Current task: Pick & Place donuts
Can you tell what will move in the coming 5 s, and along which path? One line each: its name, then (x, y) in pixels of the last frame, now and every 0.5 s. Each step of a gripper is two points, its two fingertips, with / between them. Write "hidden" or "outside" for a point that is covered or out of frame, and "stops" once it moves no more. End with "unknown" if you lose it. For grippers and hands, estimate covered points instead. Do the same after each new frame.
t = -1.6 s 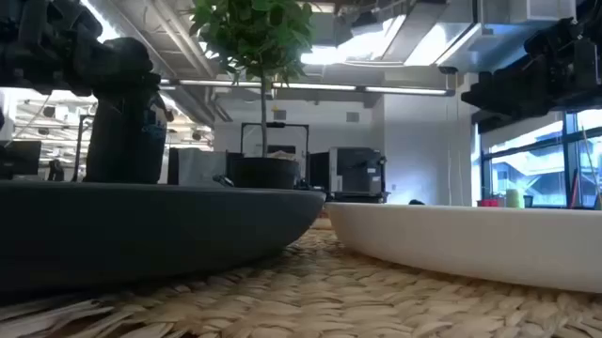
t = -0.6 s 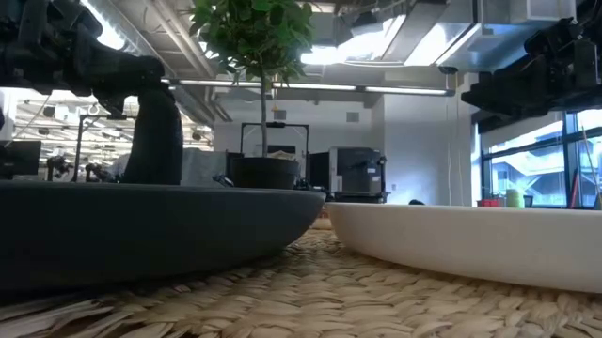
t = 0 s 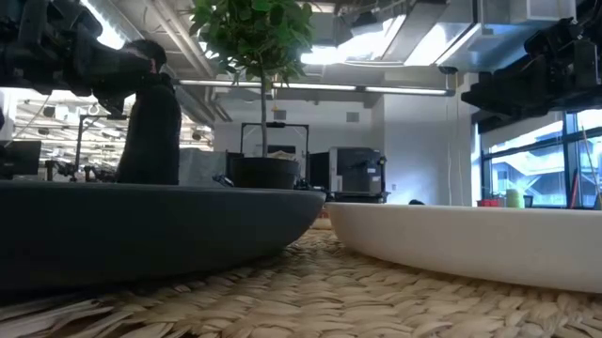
robot's left gripper: (159, 79)/(152, 69) (159, 79)/(152, 68) (159, 79)/(152, 69) (159, 79)/(152, 69) (159, 79)/(152, 68) (159, 79)/(152, 68) (160, 80)/(153, 69) (161, 79)/(155, 71) (161, 80)/(155, 70) (165, 103)/(160, 94) (157, 148)/(153, 140)
robot's right gripper: (469, 91)/(461, 98) (469, 91)/(461, 98) (469, 91)/(461, 98) (469, 91)/(461, 98) (469, 90)/(461, 99) (469, 85)/(461, 99) (465, 94)/(459, 106) (463, 104)/(457, 115) (462, 126)/(456, 134) (456, 130)/(454, 139) (456, 130)/(454, 139)

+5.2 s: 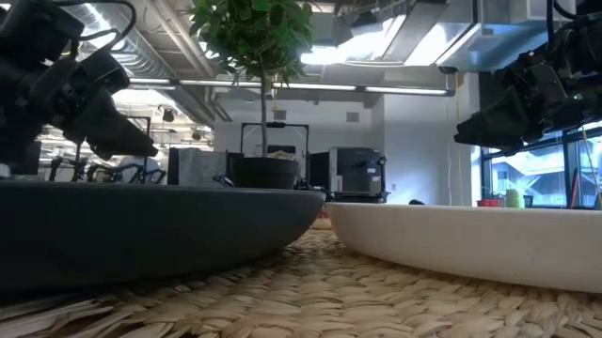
large donut with pale blue icing: hidden hidden hidden hidden hidden hidden hidden (161, 145) (157, 166) (147, 186) (144, 195)
robot's left gripper: (156, 154)/(151, 147) (156, 154)/(151, 148) (158, 156)/(152, 146) (154, 163)/(151, 151) (127, 197)/(125, 191) (120, 210)/(118, 207) (145, 174)/(144, 174) (166, 127)/(165, 126) (167, 166)/(166, 165) (166, 176)/(160, 171) (166, 189)/(152, 181)

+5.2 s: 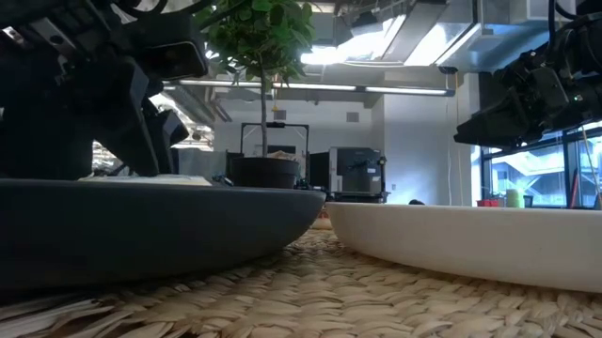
large donut with pink icing: hidden hidden hidden hidden hidden hidden hidden hidden (121, 57) (76, 114) (68, 121)
robot's left gripper: (170, 189)/(153, 179) (171, 158)/(174, 154) (144, 180)/(159, 181) (172, 180)/(185, 179) (163, 204)/(176, 205) (170, 198)/(173, 198) (168, 170)/(169, 169) (175, 68)/(174, 65) (137, 60)/(134, 56) (94, 150)/(89, 148) (109, 150)/(96, 145)

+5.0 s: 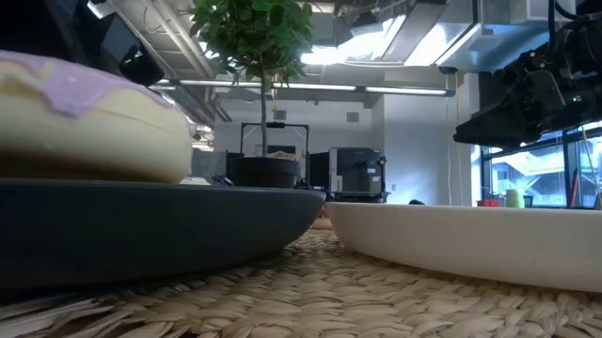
large donut with pink icing: (68, 121) (64, 120) (61, 205) stops
small chocolate donut: hidden hidden hidden hidden hidden hidden hidden hidden hidden (242, 73) (296, 60)
robot's left gripper: (109, 150)/(96, 145) (113, 154)/(83, 142) (132, 92)/(92, 62) (44, 135)/(47, 132) outside outside outside outside (80, 139)/(81, 139) (242, 64)/(243, 64) (298, 55)/(298, 55)
robot's right gripper: (455, 132)/(453, 138) (455, 132)/(453, 138) (455, 132)/(453, 138) (455, 132)/(453, 138) (455, 132)/(453, 138) (455, 132)/(453, 138) (455, 132)/(453, 138) (455, 132)/(453, 138) (455, 91)/(449, 99) (442, 88)/(436, 93) (387, 69)/(384, 77)

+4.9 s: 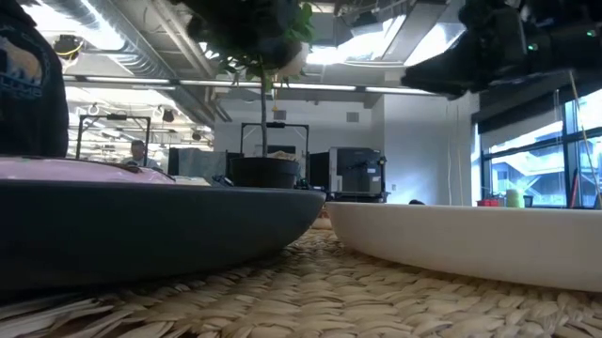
small chocolate donut: (291, 61) (317, 55) (316, 55) (317, 54) (344, 54) (380, 82) (411, 129) (443, 175) hidden hidden hidden
robot's left gripper: (287, 57)/(288, 57) (311, 53)/(311, 53) (310, 51)/(311, 51) (310, 51)/(312, 52) (299, 41)/(309, 44) (311, 42)/(323, 45) (314, 43)/(325, 45) (319, 45)/(330, 46) stops
robot's right gripper: (402, 74)/(398, 81) (331, 73)/(333, 79) (318, 64)/(323, 72) (320, 67)/(320, 67) (340, 68)/(340, 68) (462, 93)/(462, 93) (481, 163)/(480, 164) (484, 211)/(483, 212) (496, 196)/(494, 201) (514, 180)/(502, 209) (537, 140)/(523, 167)

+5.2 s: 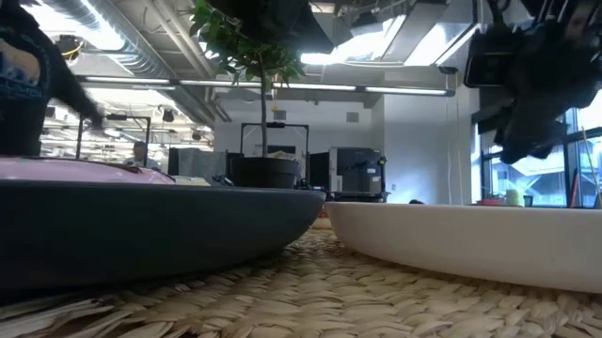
small donut with sprinkles: hidden hidden hidden hidden hidden (456, 177) (437, 116) (443, 183) (438, 208) hidden hidden
robot's left gripper: (319, 49)/(330, 50) (319, 49)/(330, 51) (319, 53)/(329, 55) (319, 53)/(329, 55) (314, 59)/(323, 62) (311, 59)/(321, 62) (310, 58)/(320, 62) (311, 59)/(320, 62) (314, 59)/(324, 63) (314, 59)/(324, 63) (288, 67)/(295, 73)
robot's right gripper: (508, 145)/(502, 161) (484, 172)/(491, 174) (488, 198)/(497, 196) (490, 218)/(499, 215) (494, 216)/(495, 216) (455, 173)/(455, 173) (432, 122)/(432, 122) (434, 182)/(433, 182) (437, 208)/(433, 207) (443, 207)/(427, 204) (353, 158)/(344, 156)

